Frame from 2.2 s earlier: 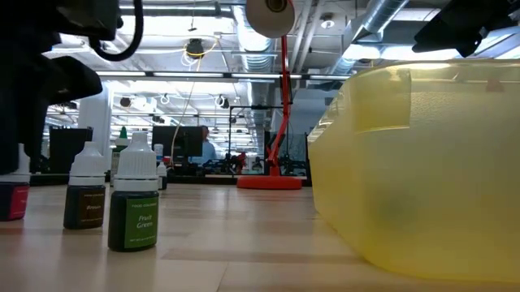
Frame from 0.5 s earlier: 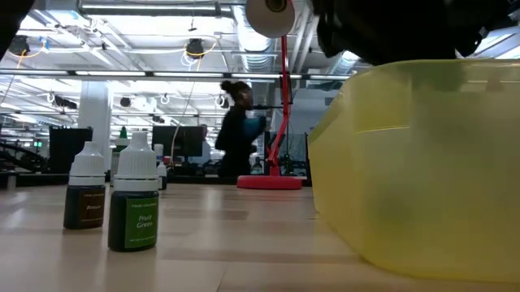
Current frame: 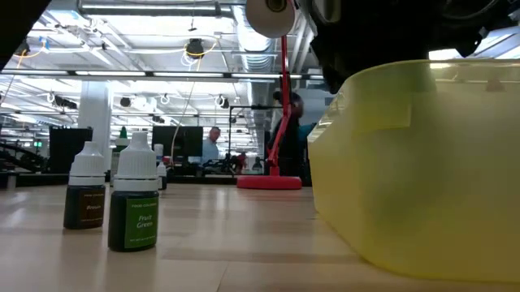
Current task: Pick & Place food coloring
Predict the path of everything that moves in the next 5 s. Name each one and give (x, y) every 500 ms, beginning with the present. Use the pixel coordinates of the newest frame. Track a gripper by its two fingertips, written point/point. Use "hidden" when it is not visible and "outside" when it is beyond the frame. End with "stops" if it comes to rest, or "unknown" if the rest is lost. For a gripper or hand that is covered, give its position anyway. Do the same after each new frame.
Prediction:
brown-label food coloring bottle: (85, 187) (85, 187) (85, 187) (85, 187) (85, 187) (85, 187) (84, 187) (82, 187) (84, 187) (153, 124) (262, 83)
robot's left gripper: (436, 145)/(445, 145) (424, 159)/(430, 159) (434, 179)/(442, 181) (426, 136)/(442, 133) (289, 82)/(286, 81) (123, 79)/(94, 69) (102, 133)/(64, 132) (110, 166)/(74, 164) (101, 190)/(76, 191) (155, 143)/(147, 141) (274, 20)/(274, 12)

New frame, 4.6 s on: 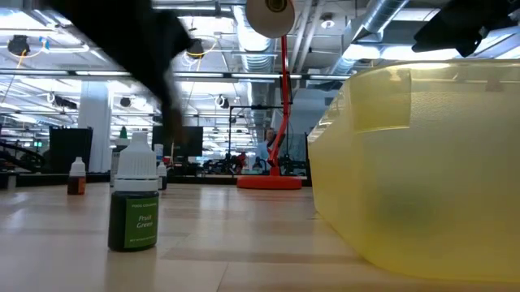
brown-label food coloring bottle: (170, 109) (285, 77) hidden hidden hidden hidden hidden hidden hidden hidden hidden
translucent yellow plastic tub: (422, 169) (422, 169) (421, 169) (417, 168) (414, 168) stops
robot's left gripper: (179, 112)/(173, 109) (298, 22)/(299, 14) (369, 101)/(374, 99) (367, 146)/(372, 146) (359, 176)/(363, 178) (355, 177)/(365, 180) (346, 106)/(355, 106) (218, 93)/(209, 95) (97, 113)/(85, 113) (77, 158)/(79, 161) (84, 184)/(86, 187)

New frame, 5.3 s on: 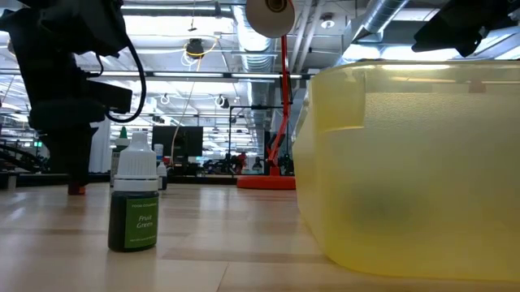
orange-label food coloring bottle: (77, 177) (111, 157) (171, 118) (277, 73) (343, 53) hidden hidden hidden hidden hidden hidden
robot's left gripper: (84, 185)/(85, 186) (119, 162)/(120, 161) (178, 127)/(179, 127) (282, 78)/(286, 74) (401, 96)/(417, 89) (391, 156)/(405, 155) (380, 180)/(395, 181) (376, 182)/(403, 182) (374, 90)/(398, 77) (184, 35)/(173, 28) outside

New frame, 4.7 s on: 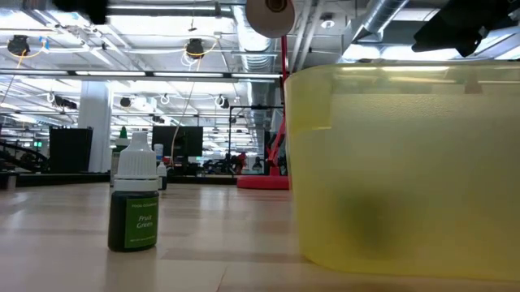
purple-label food coloring bottle: hidden hidden hidden hidden hidden hidden (15, 103) (140, 65) (255, 41) (337, 31) hidden
robot's left gripper: (101, 31)/(72, 20) outside outside outside outside outside (3, 101)/outside (130, 71)/(127, 70) (245, 31)/(245, 26) (325, 24)/(330, 13) (328, 83)/(329, 79)

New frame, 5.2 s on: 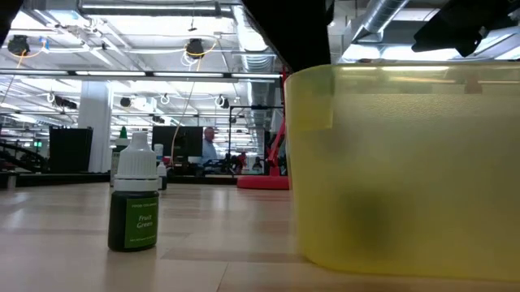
dark food coloring bottle with white cap: hidden hidden hidden hidden hidden hidden hidden hidden (11, 166) (111, 162) (213, 168)
robot's left gripper: (326, 102)/(326, 99) (327, 152)/(324, 152) (321, 156)/(318, 156) (347, 90)/(348, 83) (213, 44)/(198, 41) (9, 83)/outside outside outside outside (116, 173)/(116, 174) (226, 177)/(226, 179)

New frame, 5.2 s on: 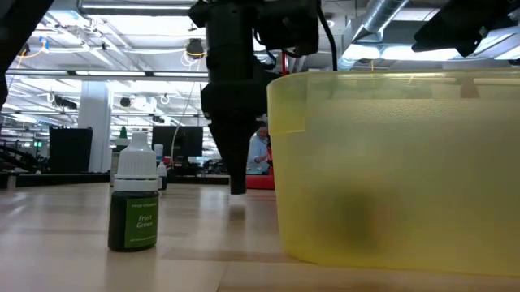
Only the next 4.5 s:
dark food coloring bottle with white cap: (237, 174) (234, 174) (231, 177) (231, 181) stops
dark food coloring bottle with white cap: (162, 176) (162, 176) (162, 176) (162, 176) (162, 176) (162, 176) (162, 176) (164, 175) (166, 175) (176, 168)
robot's left gripper: (238, 185)/(238, 186) (235, 185)/(234, 186) (234, 190)/(233, 192) (236, 187)/(235, 190) (225, 128)/(222, 128) (180, 141)/(181, 142) (172, 149)/(180, 150) (163, 170)/(173, 172) (162, 176)/(167, 177) (181, 166)/(183, 166)

